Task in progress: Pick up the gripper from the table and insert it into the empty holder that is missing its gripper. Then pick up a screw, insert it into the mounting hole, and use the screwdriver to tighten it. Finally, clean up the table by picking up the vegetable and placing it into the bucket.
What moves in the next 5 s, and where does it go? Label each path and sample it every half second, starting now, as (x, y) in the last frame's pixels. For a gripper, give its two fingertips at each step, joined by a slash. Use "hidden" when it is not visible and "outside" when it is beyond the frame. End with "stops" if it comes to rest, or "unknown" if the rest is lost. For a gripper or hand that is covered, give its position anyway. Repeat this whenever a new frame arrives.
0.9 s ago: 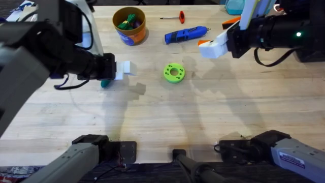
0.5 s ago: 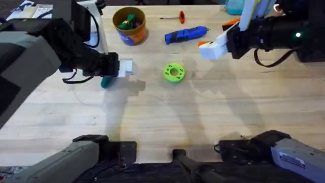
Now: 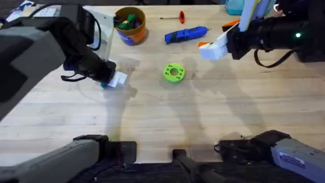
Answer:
green toy cucumber: (109, 78) (109, 78) (108, 77) (102, 32) (109, 6) (127, 8) (131, 14) (134, 19) (136, 21) stops
left gripper: (122, 82)/(105, 72) (115, 86)/(101, 76) (113, 79)/(103, 75) (107, 35)/(96, 30) (114, 7)/(103, 3) (129, 6)/(117, 2) (127, 7)/(111, 2) (126, 9)/(105, 2) (123, 13)/(99, 6) (120, 20)/(93, 13) (118, 23)/(89, 18)

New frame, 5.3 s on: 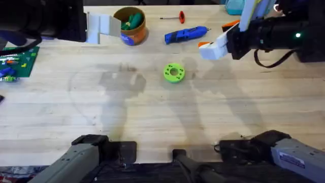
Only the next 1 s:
left gripper: (118, 23)/(89, 18) (119, 26)/(91, 20) (116, 37)/(86, 37)
right gripper: (198, 44)/(222, 26) (199, 47)/(222, 27) (212, 51)/(239, 35)

